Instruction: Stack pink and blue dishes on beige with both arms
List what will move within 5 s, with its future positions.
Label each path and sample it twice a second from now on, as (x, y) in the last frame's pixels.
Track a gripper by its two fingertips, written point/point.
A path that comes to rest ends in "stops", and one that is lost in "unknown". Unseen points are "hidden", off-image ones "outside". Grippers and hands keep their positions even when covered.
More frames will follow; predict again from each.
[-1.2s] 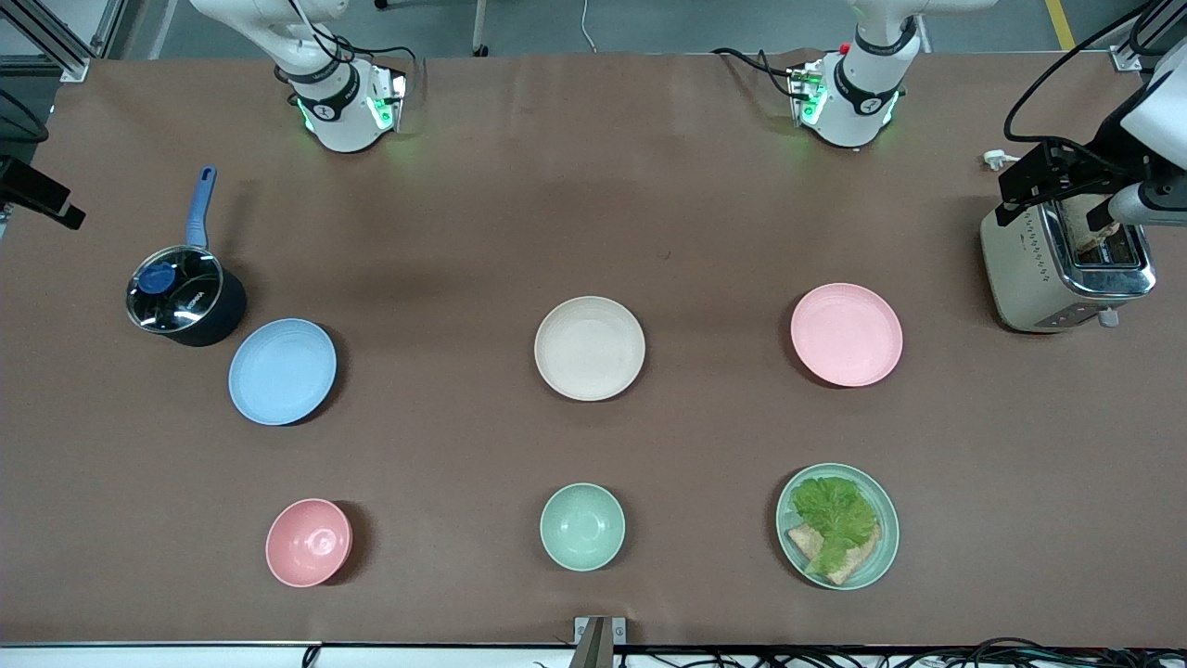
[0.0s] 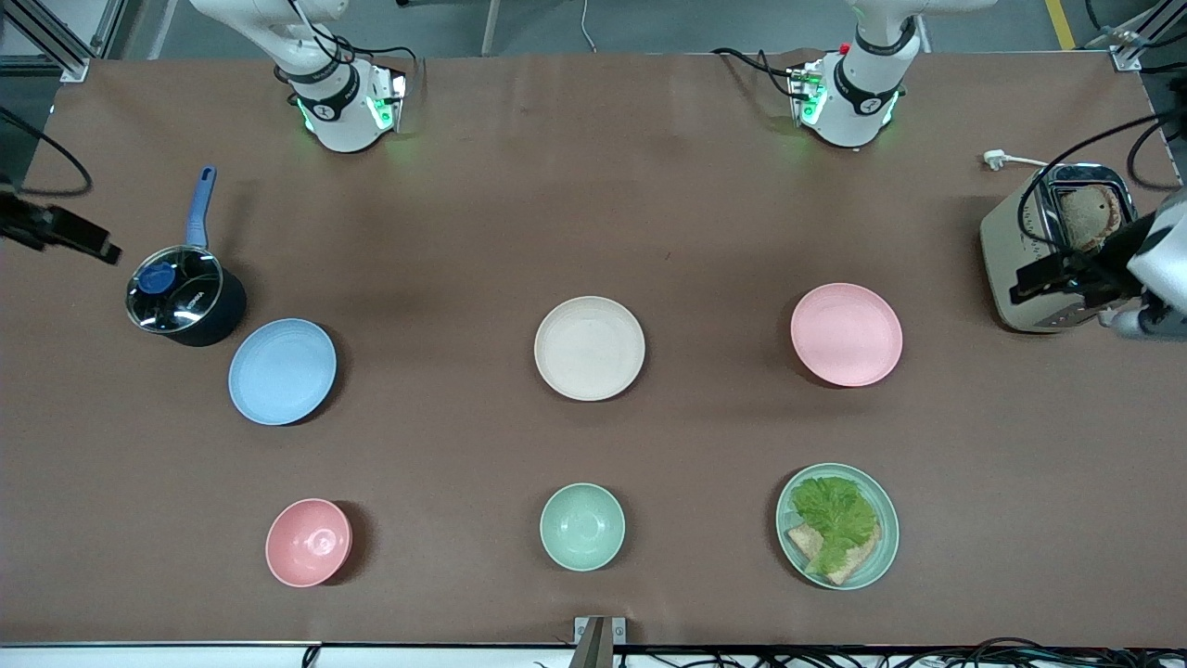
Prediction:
pink plate: (846, 334) (846, 334) (846, 334) (838, 335) (816, 336) (782, 336) (653, 322) (594, 332) (589, 348) stops
blue plate: (282, 371) (282, 371) (282, 371) (281, 371) (278, 370) (270, 369) (275, 371) (336, 376) (413, 374) (510, 357) (553, 351)
robot's left gripper: (1016, 297)/(1084, 300) (941, 326)/(993, 333) (898, 346)/(942, 352) (879, 343)/(911, 347) (887, 342)/(895, 343) (835, 337)/(839, 338) (693, 314)/(696, 314) (636, 329)/(640, 328) (622, 349)/(649, 346) (719, 331)/(777, 333) (864, 307)/(934, 312)
robot's right gripper: (48, 244)/(115, 256) (141, 325)/(185, 329) (191, 363)/(222, 359) (225, 367)/(250, 362) (241, 366)/(250, 364) (228, 367)/(230, 367) (217, 361)/(218, 361) (288, 359)/(289, 360) (359, 359)/(361, 360) (459, 338)/(461, 339) (519, 337)/(521, 337)

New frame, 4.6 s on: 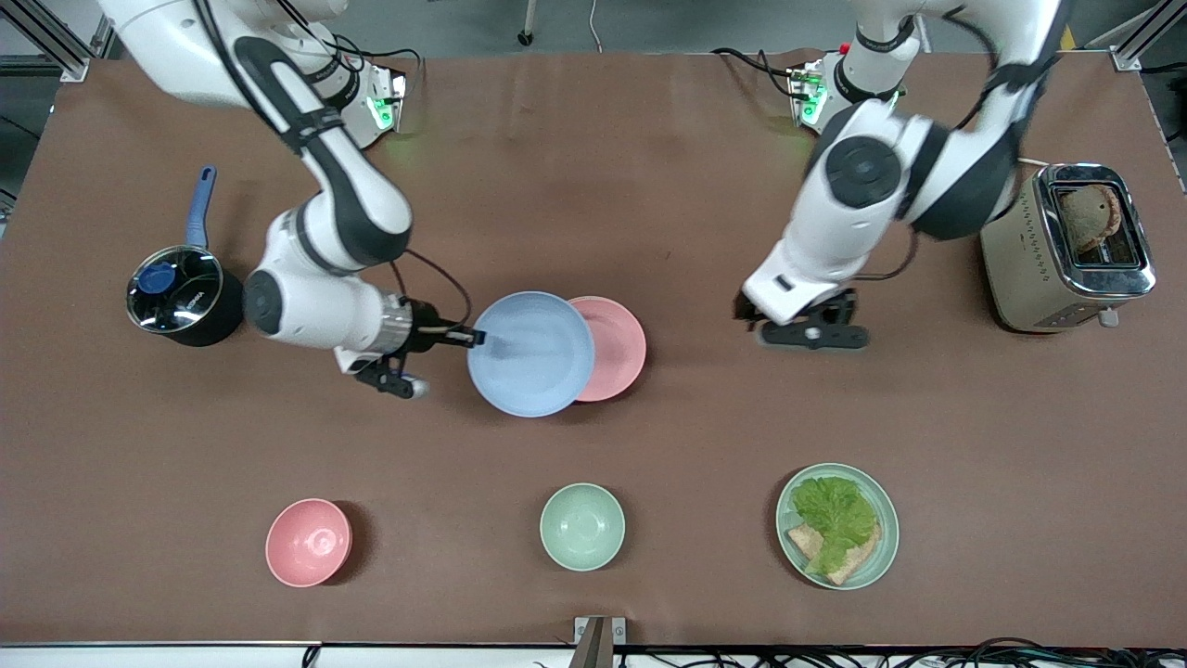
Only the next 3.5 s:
blue plate: (530, 353) (559, 351) (583, 348) stops
robot's left gripper: (752, 326)/(813, 329) (889, 298)/(961, 303) (985, 235)/(1065, 241) (1054, 199)/(1149, 204) (1055, 201)/(1147, 205) (1047, 203)/(1138, 206) (1041, 204)/(1130, 205) (1036, 204)/(1123, 205)
robot's right gripper: (479, 336)/(481, 337) (523, 338)/(525, 338) (536, 330)/(538, 331) (536, 329)/(539, 330) (508, 331)/(536, 337) (286, 316)/(337, 332) (44, 231)/(108, 245) outside/(60, 233)

